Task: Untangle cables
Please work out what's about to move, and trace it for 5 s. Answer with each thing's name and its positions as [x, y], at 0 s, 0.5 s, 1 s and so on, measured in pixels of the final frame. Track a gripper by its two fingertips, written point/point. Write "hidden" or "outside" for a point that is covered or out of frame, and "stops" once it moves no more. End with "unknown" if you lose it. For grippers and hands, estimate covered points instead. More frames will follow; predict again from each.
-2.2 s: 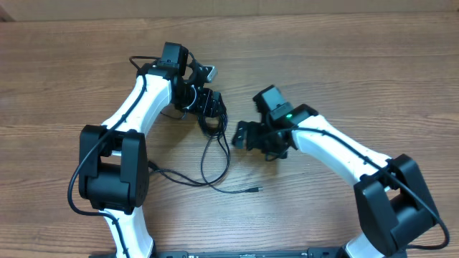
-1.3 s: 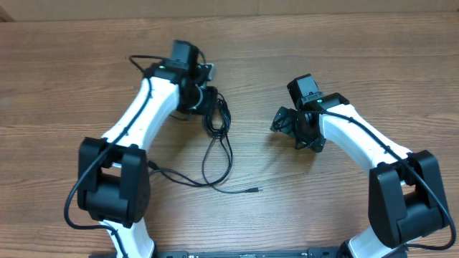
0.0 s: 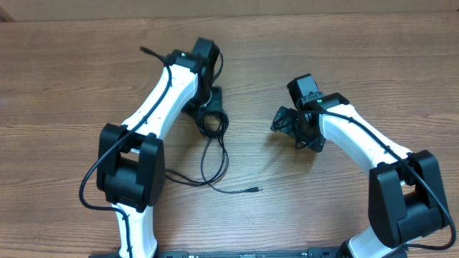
tangled black cables: [208, 147] [202, 151] [196, 155] [199, 143] [199, 144] [199, 145] [199, 145] [199, 145] [199, 145] [199, 147] [194, 155]
robot's left gripper: [204, 115]/[214, 114] [227, 137]/[227, 137] [197, 155]/[203, 156] [170, 128]/[185, 131] [200, 106]/[201, 106] [210, 119]/[215, 117] [213, 116]/[217, 115] [216, 117]/[220, 116] [218, 120]/[218, 120] [224, 122]/[224, 122] [218, 138]/[218, 138]

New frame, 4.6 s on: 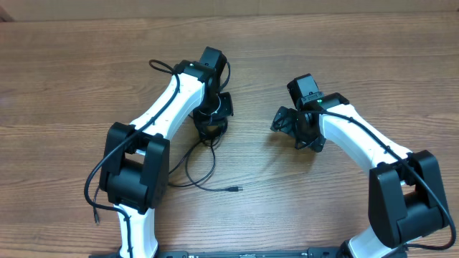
tangled black cables: [199, 148] [192, 157] [192, 159] [192, 159] [192, 159] [192, 161] [192, 161] [192, 161] [192, 161] [195, 156] [200, 148]
robot's left gripper: [223, 123]/[224, 123] [218, 140]/[218, 140] [220, 149]/[222, 149] [220, 147]/[225, 147] [225, 151]/[225, 151] [220, 176]/[220, 176] [215, 179]/[215, 179] [226, 146]/[238, 148] [217, 139]/[229, 141] [213, 135]/[225, 136] [216, 136]/[225, 137]

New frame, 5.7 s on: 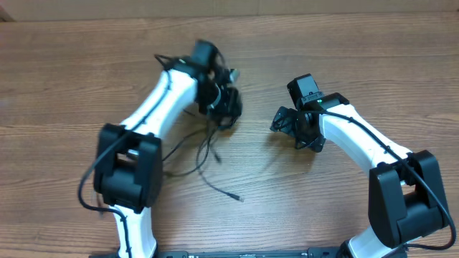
tangled black cables: [207, 138] [211, 108] [203, 105] [203, 105] [201, 99] [199, 98] [199, 99] [201, 99] [200, 98] [199, 96] [229, 87]
robot's left gripper: [239, 111]/[240, 111] [239, 80]/[239, 80] [216, 70]/[216, 70] [223, 72]/[223, 72] [222, 72]/[222, 72] [219, 72]/[219, 72] [216, 70]/[216, 69] [221, 70]/[221, 69] [218, 68]/[218, 67] [219, 65]/[219, 65] [221, 51]/[221, 51]
robot's right gripper: [277, 128]/[306, 143] [241, 122]/[264, 131] [221, 122]/[232, 114] [195, 103]/[220, 102] [194, 90]/[222, 91] [186, 97]/[210, 95] [185, 105]/[208, 101] [181, 124]/[206, 113] [172, 113]/[201, 103] [190, 100]/[191, 100] [233, 98]/[233, 98]

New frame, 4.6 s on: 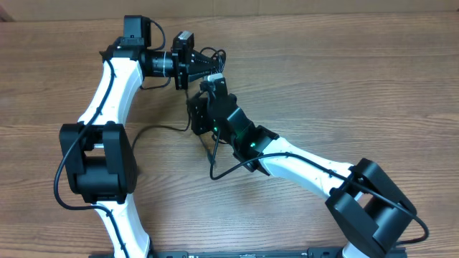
tangled black cables: [199, 96] [237, 85] [261, 81] [277, 83] [266, 104] [255, 125] [246, 131] stops
robot's left gripper: [219, 64]/[219, 64] [228, 46]/[228, 46] [265, 40]/[265, 40] [254, 88]/[254, 88] [226, 101]/[226, 101] [220, 121]/[220, 121] [195, 121]/[197, 121] [184, 123]/[193, 121] [191, 121]/[192, 120] [210, 123]/[210, 123] [193, 114]/[203, 110]
robot's right gripper: [194, 101]/[194, 101] [243, 92]/[243, 92] [299, 78]/[299, 78] [310, 87]/[311, 87] [273, 121]/[283, 119] [265, 120]/[277, 120] [264, 119]/[277, 119] [260, 118]/[275, 120] [259, 122]/[273, 126] [236, 137]/[249, 140] [233, 134]/[253, 138]

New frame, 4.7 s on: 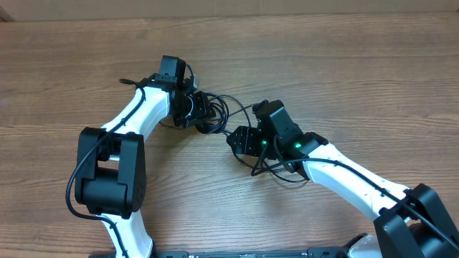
tangled black cables: [244, 130] [244, 130] [244, 130] [244, 130] [244, 130] [244, 130] [247, 132] [252, 136] stops
robot's left gripper: [203, 119]/[215, 114] [189, 115]/[200, 110] [191, 115]/[198, 112] [195, 113]/[195, 113] [195, 117]/[202, 114] [194, 117]/[199, 115] [205, 118]/[205, 118] [215, 120]/[215, 120] [205, 126]/[223, 118] [179, 124]/[202, 110] [172, 122]/[187, 114]
robot's right gripper: [230, 139]/[249, 143] [233, 130]/[254, 135] [231, 132]/[250, 136] [231, 131]/[251, 136] [231, 131]/[251, 136] [231, 131]/[250, 135] [231, 137]/[246, 141] [230, 133]/[242, 138] [228, 143]/[229, 143] [228, 142]/[230, 142] [210, 121]/[222, 119]

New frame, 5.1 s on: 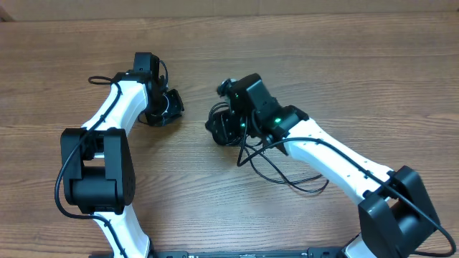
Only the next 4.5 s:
tangled black cables: [253, 138] [253, 138] [253, 138] [253, 138] [256, 139] [257, 140] [257, 143] [257, 146] stops
robot's left gripper: [178, 118]/[181, 116] [175, 118]/[183, 115] [174, 119]/[185, 114] [174, 121]/[189, 114] [192, 115]/[203, 111] [205, 111]/[214, 108] [213, 112]/[224, 111] [207, 113]/[218, 112] [192, 116]/[208, 112] [191, 116]/[209, 112]
robot's right gripper: [208, 126]/[221, 122] [211, 134]/[224, 128] [216, 135]/[223, 131] [219, 133]/[219, 133] [221, 120]/[221, 120] [225, 116]/[225, 116] [225, 108]/[225, 108] [229, 107]/[229, 107] [244, 124]/[249, 127] [228, 117]/[236, 118]

